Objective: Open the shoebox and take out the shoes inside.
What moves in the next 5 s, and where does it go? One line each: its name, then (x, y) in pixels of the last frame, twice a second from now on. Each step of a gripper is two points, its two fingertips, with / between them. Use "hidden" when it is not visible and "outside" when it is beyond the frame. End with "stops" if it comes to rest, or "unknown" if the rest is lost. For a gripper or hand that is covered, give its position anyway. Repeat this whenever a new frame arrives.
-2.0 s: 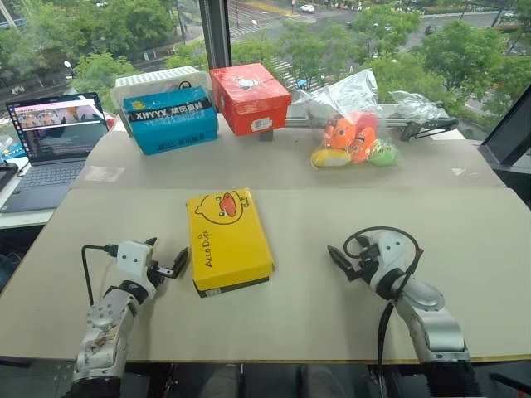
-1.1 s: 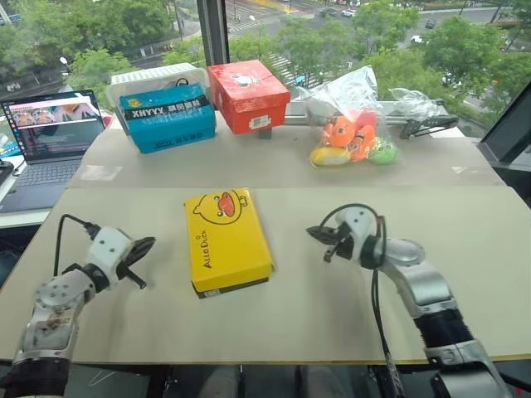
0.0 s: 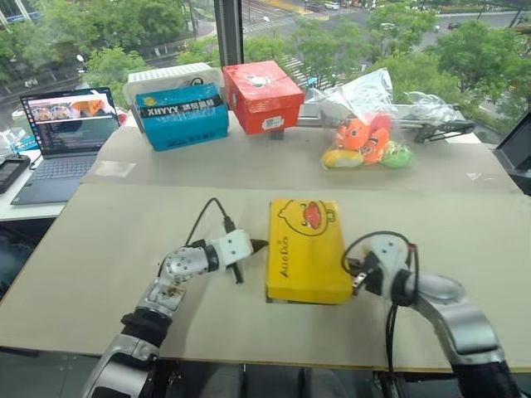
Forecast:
yellow-lidded shoebox: (307, 251) (322, 260) (321, 260) (321, 260) (317, 257) (293, 243) (266, 235) (253, 244) (250, 244) (251, 245) (253, 237)
left gripper: (268, 241)/(268, 244) (264, 236)/(265, 239) (241, 220)/(241, 240) (217, 204)/(217, 241) (196, 192)/(196, 240) (172, 185)/(173, 237) (162, 183)/(165, 239) (179, 203)/(182, 255) (193, 212)/(191, 260) (187, 218)/(187, 267) (188, 219)/(190, 268)
right gripper: (342, 261)/(342, 265) (362, 259)/(361, 261) (362, 262)/(361, 265) (362, 265)/(362, 268) (351, 260)/(351, 264) (291, 222)/(291, 225) (242, 195)/(242, 198) (276, 213)/(279, 223) (296, 226)/(311, 267) (288, 245)/(308, 283) (297, 251)/(298, 280)

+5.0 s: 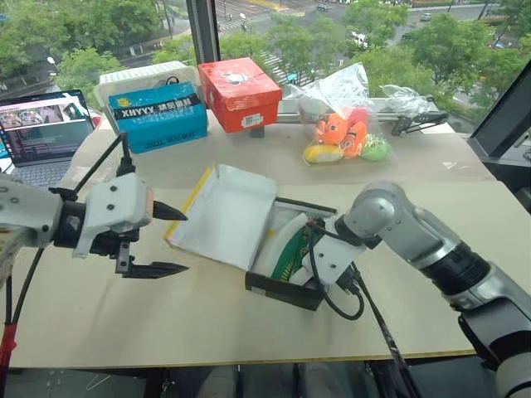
yellow-lidded shoebox: (253, 237) (243, 231) (231, 235) (236, 232) (220, 227) (210, 219) (206, 255) (228, 240) (241, 234) (253, 227) (280, 211)
green shoe with white sole: (304, 255) (302, 231) (288, 244) (295, 232) (279, 227) (269, 221) (276, 260) (277, 234) (273, 214) (269, 195) (257, 147)
green shoe with white sole: (283, 247) (268, 233) (261, 241) (265, 235) (249, 230) (238, 223) (242, 258) (244, 239) (256, 233) (268, 227) hidden
left gripper: (188, 219)/(190, 268) (200, 216)/(199, 264) (204, 213)/(202, 262) (203, 217)/(202, 265) (205, 218)/(203, 266) (204, 218)/(202, 265) (205, 220)/(203, 267) (205, 221)/(203, 268) (204, 220)/(202, 267) (203, 220)/(200, 266) (206, 214)/(202, 261)
right gripper: (297, 251)/(298, 280) (294, 248)/(297, 269) (282, 255)/(285, 274) (290, 245)/(297, 267) (273, 239)/(280, 261) (263, 234)/(270, 256) (272, 262)/(280, 285) (270, 241)/(279, 261) (265, 215)/(270, 237) (259, 189)/(261, 213) (251, 131)/(245, 162)

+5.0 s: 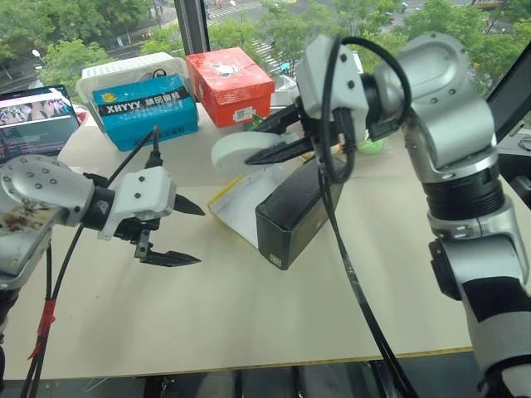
yellow-lidded shoebox: (280, 211) (286, 210) (278, 209) (284, 211) (290, 214) (304, 235) (300, 229) (302, 224) (304, 226) (304, 230) (300, 238)
green shoe with white sole: (257, 147) (407, 112) (441, 221) (446, 230) (452, 240) (444, 235) (449, 237) (452, 244) stops
green shoe with white sole: hidden hidden hidden hidden hidden (312, 240) (312, 233) (302, 224) (319, 244) (322, 247) (319, 242)
left gripper: (206, 214)/(202, 261) (213, 213)/(207, 261) (218, 215)/(210, 262) (215, 216)/(208, 262) (211, 216)/(205, 263) stops
right gripper: (251, 131)/(245, 162) (402, 102)/(398, 122) (419, 216)/(412, 238) (390, 199)/(387, 231) (356, 191)/(357, 216) (370, 243)/(363, 263) (363, 219)/(352, 233) (314, 190)/(324, 221) (343, 217)/(351, 258) (336, 210)/(348, 250) (332, 207)/(344, 239)

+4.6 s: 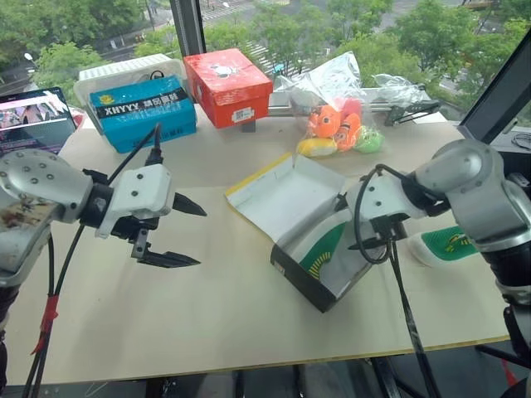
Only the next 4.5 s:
yellow-lidded shoebox: (304, 231) (299, 240) (294, 249) (288, 258) (280, 258) (271, 258) (268, 258) (269, 258) (275, 257) (278, 255)
green shoe with white sole: (322, 245) (319, 241) (315, 236) (316, 234) (349, 223) (382, 213) (387, 204) (380, 189) (386, 191) (387, 195)
left gripper: (207, 215)/(202, 263) (208, 215)/(202, 263) (208, 215)/(202, 262) (208, 215)/(202, 261) (206, 218)/(200, 264) (204, 221)/(199, 267) (202, 224)/(198, 271) (204, 221)/(202, 268) (209, 200)/(218, 240) (173, 197)/(204, 214)
right gripper: (334, 209)/(348, 248) (332, 206)/(343, 237) (330, 204)/(338, 226) (335, 197)/(341, 213) (368, 197)/(370, 210) (401, 196)/(398, 206) (404, 171)/(405, 189) (388, 129)/(397, 167) (388, 187)/(383, 221) (422, 193)/(393, 213)

